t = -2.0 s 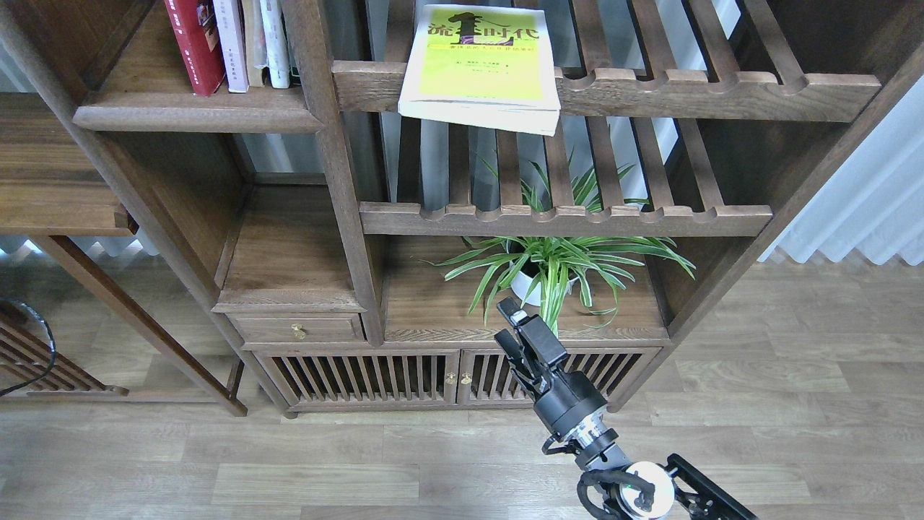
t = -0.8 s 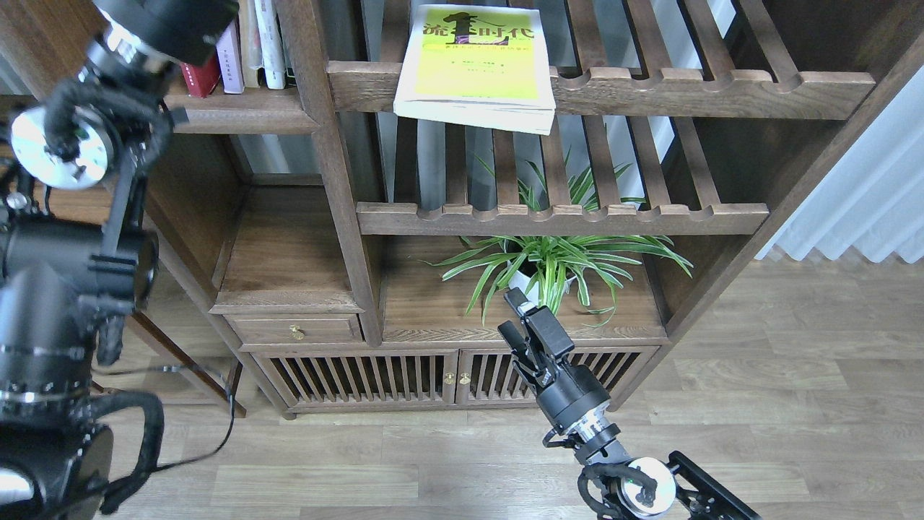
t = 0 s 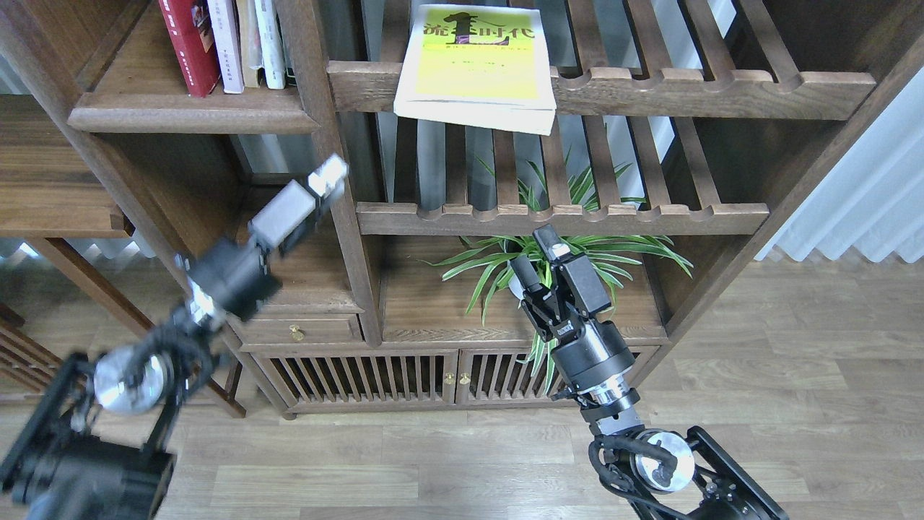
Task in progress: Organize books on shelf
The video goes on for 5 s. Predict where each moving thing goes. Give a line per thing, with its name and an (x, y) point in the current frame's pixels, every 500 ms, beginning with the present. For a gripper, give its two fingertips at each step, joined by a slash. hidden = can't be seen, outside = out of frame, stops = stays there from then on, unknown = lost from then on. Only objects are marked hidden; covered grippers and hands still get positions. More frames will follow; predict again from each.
yellow-green book: (478, 66) (478, 66) (478, 66) (478, 66) (478, 66) (478, 66) (475, 62) (467, 49) (462, 83) (446, 166) (421, 233)
robot's left gripper: (325, 167)/(376, 217) (288, 324)/(343, 363) (236, 295)/(299, 316) (235, 308)/(298, 328) (233, 307)/(296, 326) (225, 304)/(289, 324) (219, 302)/(284, 322) (204, 299)/(270, 319) (187, 296)/(254, 313) (113, 227)/(184, 231) (145, 182)/(213, 188)
robot's right gripper: (559, 226)/(496, 252) (552, 199)/(488, 227) (544, 141)/(474, 171) (512, 113)/(440, 148) (503, 98)/(434, 133) (498, 72)/(440, 100) (484, 73)/(466, 80) (470, 62)/(466, 64) (463, 110)/(457, 112) (449, 218)/(441, 222) (433, 255)/(424, 260)

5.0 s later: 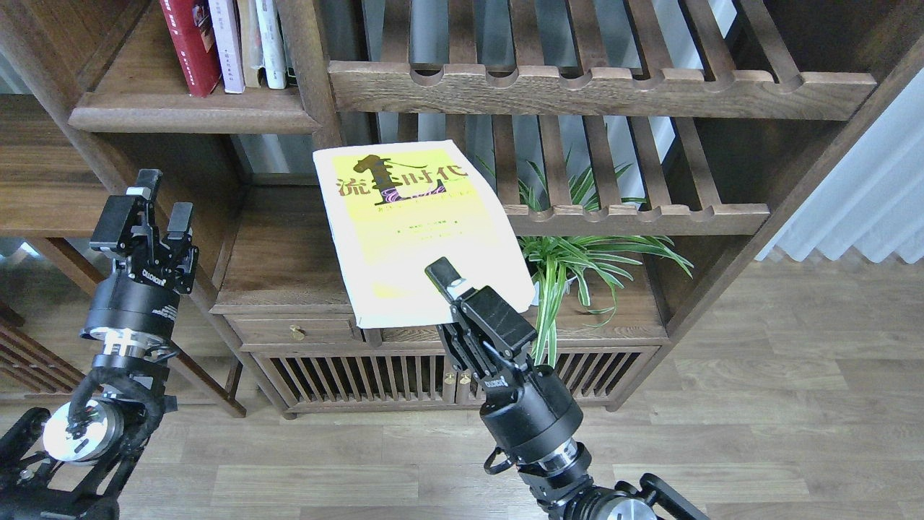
yellow-green book: (420, 235) (414, 248) (410, 256) (418, 259) (422, 272) (422, 278) (420, 293) (413, 304) (387, 327) (393, 325) (391, 315)
robot's left gripper: (145, 182)/(213, 189) (146, 168)/(217, 185) (157, 183)/(230, 203) (194, 231)/(254, 265) (212, 245)/(267, 284) (224, 235)/(278, 284) (243, 251)/(299, 286) (282, 252)/(335, 285) (322, 256)/(372, 290) (355, 268)/(375, 282) (366, 263)/(372, 267)
robot's right gripper: (432, 255)/(424, 260) (417, 274)/(407, 281) (426, 268)/(413, 277) (434, 277)/(419, 287) (438, 286)/(421, 298) (437, 288)/(420, 300) (435, 301)/(418, 314) (422, 315)/(407, 327) (391, 335)/(377, 348) (387, 340)/(372, 354) (388, 341)/(373, 356)

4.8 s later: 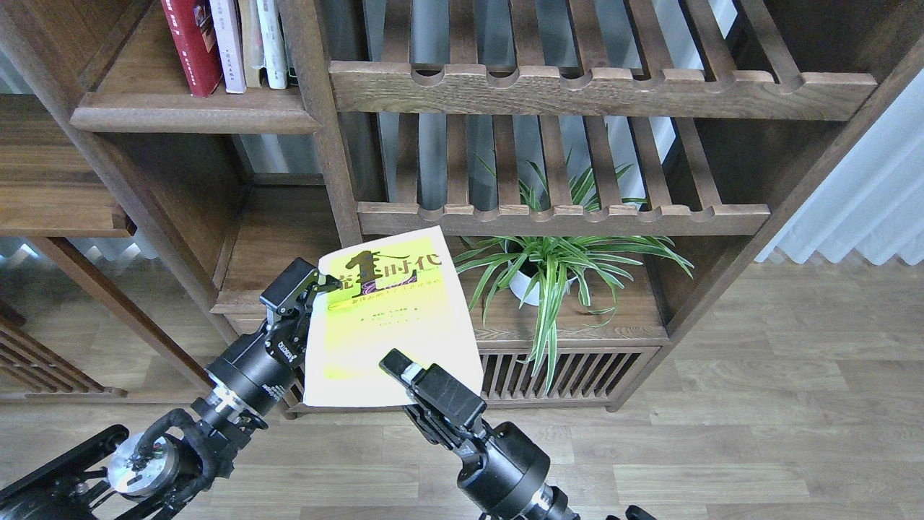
yellow-green book: (391, 321) (390, 306) (368, 308) (289, 330) (134, 300) (38, 193) (9, 75) (6, 32) (15, 19) (17, 11) (30, 7)
robot's left gripper: (360, 269)/(368, 274) (353, 267)/(359, 271) (331, 271)/(336, 275) (244, 291)/(249, 297) (130, 250)/(134, 257) outside outside outside outside outside outside
robot's right gripper: (387, 341)/(372, 355) (403, 328)/(384, 346) (450, 300)/(394, 354) (499, 281)/(444, 326) (491, 278)/(436, 322) (489, 274)/(434, 319) (484, 250)/(430, 295) stops

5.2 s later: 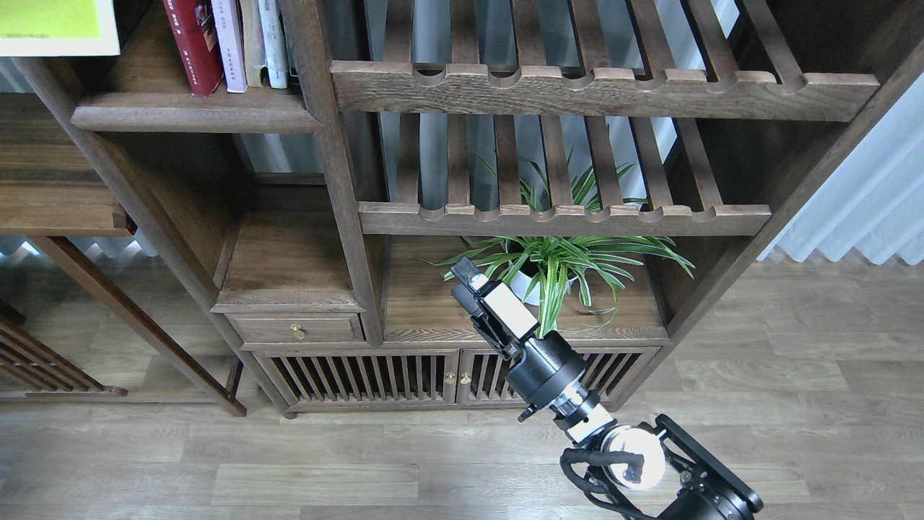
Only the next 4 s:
yellow-green book: (36, 6) (79, 4) (88, 4) (113, 6) (139, 7) (158, 20) (180, 36) stops
robot's left gripper: outside outside outside outside outside outside outside outside outside/(117, 6)

